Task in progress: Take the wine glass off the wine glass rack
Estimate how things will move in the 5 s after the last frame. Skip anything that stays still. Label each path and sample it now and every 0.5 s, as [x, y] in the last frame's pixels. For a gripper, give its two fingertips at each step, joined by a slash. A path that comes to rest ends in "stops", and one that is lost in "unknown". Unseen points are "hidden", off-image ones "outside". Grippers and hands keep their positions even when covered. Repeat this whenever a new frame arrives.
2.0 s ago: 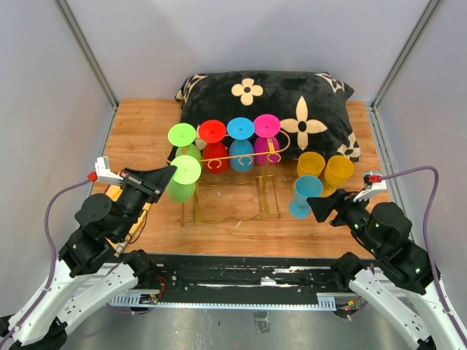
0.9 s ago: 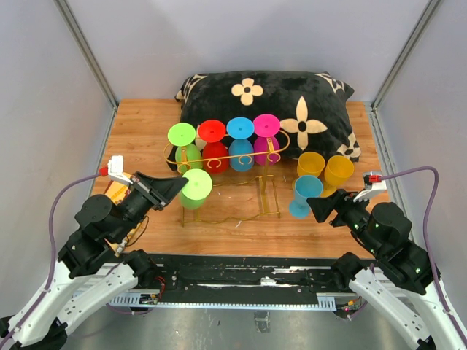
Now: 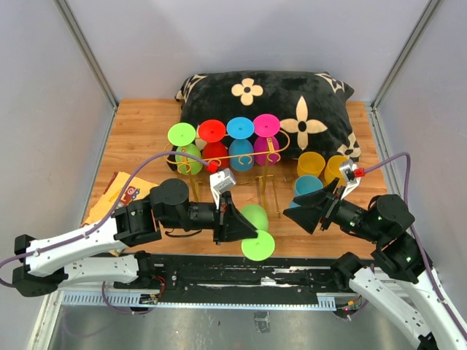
green plastic wine glass: [255, 230] [268, 214] [266, 210] [281, 199] [289, 192] [291, 201] [292, 224] [286, 227] [279, 225] [275, 225] [273, 228]
robot's left gripper: [258, 232]/[258, 233] [271, 219]/[271, 219] [269, 215]/[269, 215] [273, 213]/[279, 226] [284, 217]/[288, 226] [286, 223]/[286, 223] [283, 253]/[283, 253] [267, 262]/[267, 263] [260, 259]/[260, 259] [256, 255]/[256, 255] [247, 256]/[247, 256]
robot's right gripper: [284, 210]/[293, 199] [279, 222]/[281, 212] [280, 222]/[281, 220] [294, 217]/[294, 216] [300, 214]/[300, 213] [301, 215]/[302, 212] [305, 191]/[326, 182] [289, 186]/[308, 177] [285, 196]/[293, 191] [283, 206]/[286, 201] [276, 217]/[276, 213]

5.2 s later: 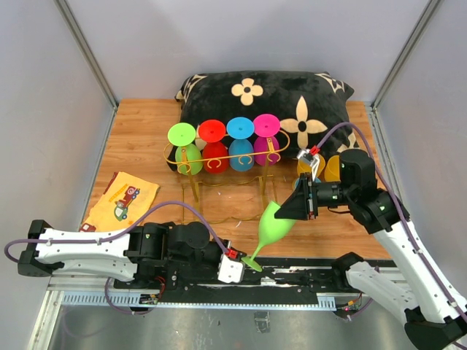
green plastic wine glass: [272, 230] [275, 230] [295, 235] [309, 224] [323, 211] [335, 202] stops
robot's left gripper: [246, 255]/[246, 255] [248, 238]/[246, 257] [249, 228]/[248, 263] [247, 222]/[250, 256] [245, 220]/[249, 254] [244, 220]/[249, 254] [241, 214]/[250, 247] [248, 190]/[267, 221] [213, 150]/[239, 167] [182, 113]/[210, 115] [158, 129]/[181, 123]
robot's right gripper: [275, 216]/[276, 215] [279, 220]/[279, 219] [294, 227]/[295, 226] [326, 219]/[328, 219] [334, 206]/[335, 206] [331, 199]/[332, 199] [330, 199]/[332, 199] [328, 196]/[332, 196] [330, 184]/[344, 185] [326, 188]/[351, 188] [327, 193]/[353, 193]

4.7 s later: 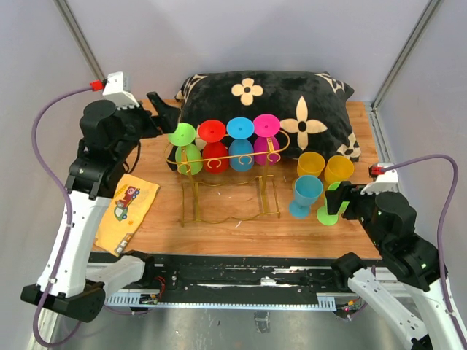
green plastic wine glass: [186, 149] [186, 149] [186, 149] [186, 149] [184, 147] [181, 143] [179, 140] [181, 139] stops
robot's left gripper: [152, 112]/[179, 108] [162, 132]/[182, 127] [164, 131]/[179, 127] [169, 132]/[180, 129] [175, 128]/[178, 127] [176, 123]/[177, 123] [178, 122]/[178, 122] [178, 124]/[178, 124] [174, 122]/[174, 122] stops
robot's right gripper: [327, 191]/[353, 191] [325, 195]/[351, 194] [325, 196]/[351, 196] [326, 196]/[351, 196] [326, 197]/[351, 197] [325, 198]/[350, 198] [326, 199]/[351, 199] stops

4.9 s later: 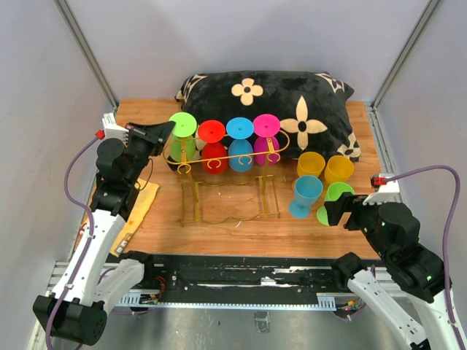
green plastic wine glass: [182, 138] [182, 133] [183, 130] [182, 128] [179, 128] [167, 126] [115, 137] [114, 173] [154, 203] [180, 220] [200, 228]
robot's left gripper: [172, 121]/[172, 121] [171, 117]/[171, 117] [171, 114]/[171, 114] [171, 116]/[171, 116] [165, 113]/[165, 113] [158, 111]/[158, 111] [109, 122]/[109, 122] [111, 153]/[111, 153] [163, 189]/[163, 188] [192, 207]/[192, 207] [207, 216]/[207, 216]
robot's right gripper: [327, 201]/[352, 201] [328, 202]/[353, 202] [328, 202]/[354, 202] [328, 202]/[354, 202] [328, 202]/[354, 202] [328, 202]/[354, 202] [324, 198]/[349, 198] [318, 194]/[342, 193] [314, 193]/[337, 192] [308, 195]/[329, 194] [302, 194]/[322, 193]

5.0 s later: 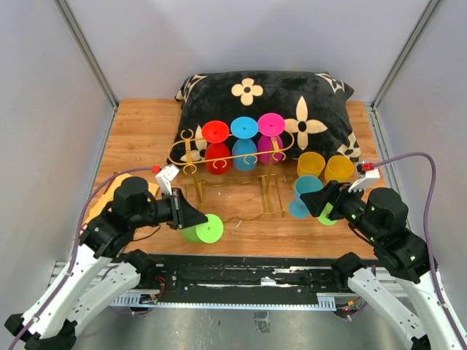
green plastic wine glass: [200, 228] [205, 227] [213, 225] [241, 223] [257, 213] [264, 210] [265, 209] [269, 208] [273, 207] stops
robot's left gripper: [207, 218]/[207, 218] [205, 211]/[205, 211] [205, 223]/[205, 224] [241, 227]/[241, 227] [262, 215]/[262, 215] [271, 214]/[271, 214] [268, 210]/[268, 210] [270, 215]/[272, 221] [269, 221]/[272, 227] [276, 226]/[276, 227] [272, 238]/[272, 238]
robot's right gripper: [302, 194]/[322, 193] [300, 195]/[320, 194] [288, 202]/[302, 195] [285, 207]/[296, 198] [288, 217]/[292, 206] [282, 219]/[283, 214] [281, 216]/[281, 216] [284, 216]/[284, 216] [288, 213]/[288, 213] [288, 214]/[288, 213] [295, 210]/[301, 201]

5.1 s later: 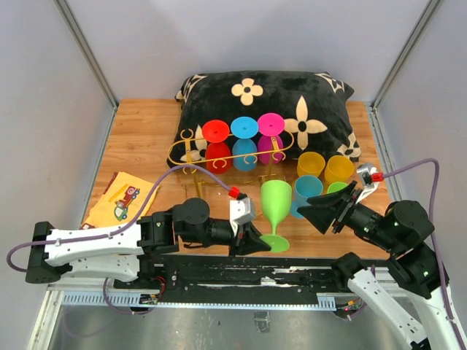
green plastic wine glass: [275, 210] [279, 232] [268, 232] [269, 233] [269, 231] [269, 229] [268, 226] [266, 224] [266, 224] [263, 228] [265, 228]
robot's left gripper: [272, 248]/[272, 248] [264, 269]/[264, 270] [251, 268]/[251, 268] [246, 267]/[246, 267] [248, 261]/[248, 261] [246, 255]/[246, 255] [247, 254]/[247, 254] [247, 250]/[247, 250] [245, 249]/[245, 249] [238, 248]/[238, 248] [237, 245]/[237, 246]
robot's right gripper: [298, 206]/[307, 198] [297, 202]/[312, 198] [282, 206]/[294, 201] [277, 205]/[284, 203] [278, 211]/[281, 209] [276, 215]/[279, 213] [275, 215]/[280, 211] [278, 205]/[291, 200] [273, 210]/[277, 206] [272, 223]/[274, 218] [270, 221]/[271, 221]

